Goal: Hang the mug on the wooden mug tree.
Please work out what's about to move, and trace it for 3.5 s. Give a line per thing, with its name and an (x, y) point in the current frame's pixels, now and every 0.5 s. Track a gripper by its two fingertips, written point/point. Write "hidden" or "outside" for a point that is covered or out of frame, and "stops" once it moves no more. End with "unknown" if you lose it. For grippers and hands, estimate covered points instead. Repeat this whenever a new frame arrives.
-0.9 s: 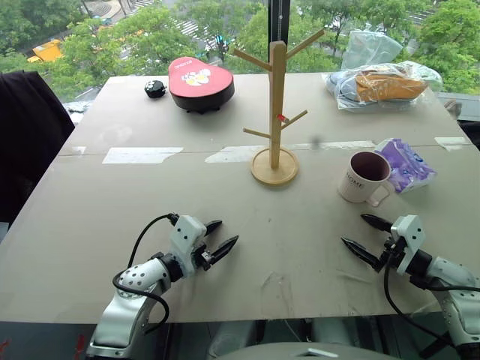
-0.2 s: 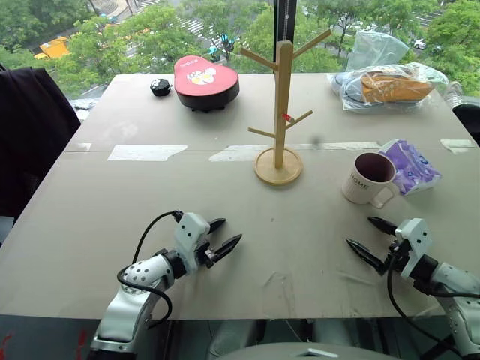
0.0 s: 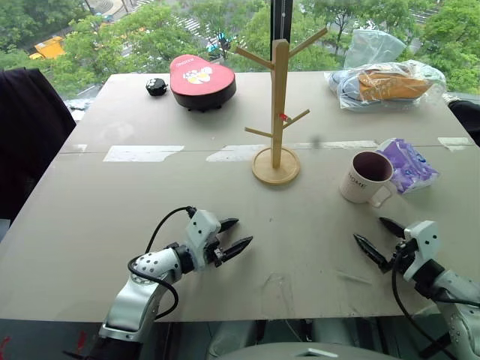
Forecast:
pale pink HOME mug: (367, 178) (359, 175) (356, 172) (354, 181) (320, 168) (277, 149) (262, 135) (267, 144)
left gripper: (239, 219)/(253, 237) (272, 205)/(278, 232) (275, 200)/(282, 227) (273, 196)/(282, 223) (237, 180)/(252, 195) (225, 174)/(243, 190) (225, 174)/(243, 190) (224, 179)/(241, 195)
right gripper: (353, 234)/(379, 218) (371, 201)/(409, 200) (364, 189)/(398, 189) (365, 190)/(378, 187) (336, 163)/(341, 156) (296, 138)/(299, 130) (280, 125)/(287, 114) (285, 126)/(311, 103)

